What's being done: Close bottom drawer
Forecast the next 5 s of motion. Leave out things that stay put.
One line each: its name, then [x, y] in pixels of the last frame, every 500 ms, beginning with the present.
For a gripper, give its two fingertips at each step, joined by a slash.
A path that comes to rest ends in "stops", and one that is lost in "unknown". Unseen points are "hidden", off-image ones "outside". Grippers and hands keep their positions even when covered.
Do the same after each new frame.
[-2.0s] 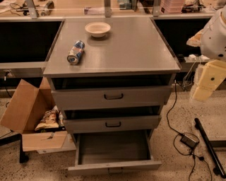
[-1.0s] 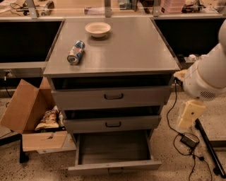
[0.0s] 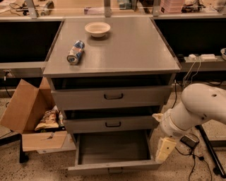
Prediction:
robot gripper with yellow fingers: [153, 115]/[158, 162] [153, 118]/[158, 164] [152, 127]/[157, 169] [150, 140]/[155, 175] [149, 153]/[153, 180] [149, 156]/[153, 180] [148, 157]/[153, 180] [146, 165]/[147, 180] [142, 176]/[142, 180] [139, 175]/[140, 179] [136, 174]/[137, 177]

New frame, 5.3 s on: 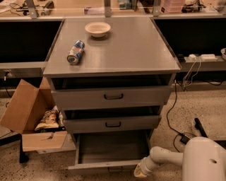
grey drawer with black handle: [114, 151] [114, 151] [114, 150] [114, 148] [114, 147] [114, 146] [114, 147] [114, 146] [114, 145] [113, 144] [113, 143]
robot gripper with yellow fingers: [135, 173]/[136, 176] [135, 173]/[136, 176] [134, 170]/[137, 178] [134, 166]/[139, 180] [134, 163]/[139, 180] [133, 163]/[137, 180] [134, 166]/[135, 170] [135, 164]/[135, 167] [135, 162]/[136, 165] [136, 160]/[136, 163] [136, 159]/[136, 163]

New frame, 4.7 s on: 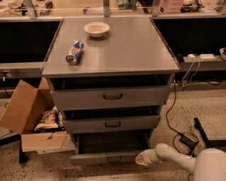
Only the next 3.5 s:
grey drawer with black handle: [113, 143] [113, 143] [113, 142] [113, 140] [113, 136] [113, 136] [113, 136] [113, 132]
robot gripper with yellow fingers: [136, 159]/[136, 162] [136, 158]/[136, 164] [136, 157]/[137, 166] [136, 154]/[138, 169] [137, 148]/[141, 174] [136, 148]/[138, 166] [136, 150]/[137, 153] [136, 144]/[139, 161]

